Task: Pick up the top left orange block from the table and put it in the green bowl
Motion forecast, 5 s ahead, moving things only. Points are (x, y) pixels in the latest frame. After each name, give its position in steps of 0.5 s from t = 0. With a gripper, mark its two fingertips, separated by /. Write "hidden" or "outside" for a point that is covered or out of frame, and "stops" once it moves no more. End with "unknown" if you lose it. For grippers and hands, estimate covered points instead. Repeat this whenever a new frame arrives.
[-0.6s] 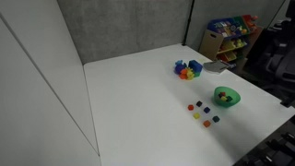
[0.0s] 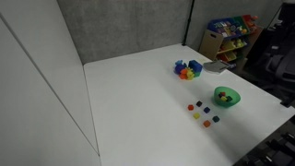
red-orange block: (191, 107) (191, 107) (191, 107) (191, 107) (191, 107) (191, 107) (191, 107) (191, 107) (191, 107) (191, 104) (196, 94)
gripper: (289, 47)/(276, 55) (263, 55)/(250, 62) (242, 68)/(227, 73) (224, 80)/(210, 84) (209, 91)/(196, 95) (200, 98)/(188, 101) (198, 99)/(186, 102) (199, 103)/(187, 105) (198, 106)/(188, 107) (193, 106)/(189, 106) (197, 94)/(192, 95)

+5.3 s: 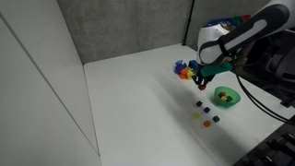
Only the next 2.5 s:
red-orange block: (202, 88) (220, 82) (225, 91) (227, 95) stops
gripper: (204, 88)/(200, 89) (223, 82)/(218, 82) (237, 83)/(229, 85) (245, 74)/(231, 79) (252, 59)/(239, 64) (272, 50)/(259, 54)

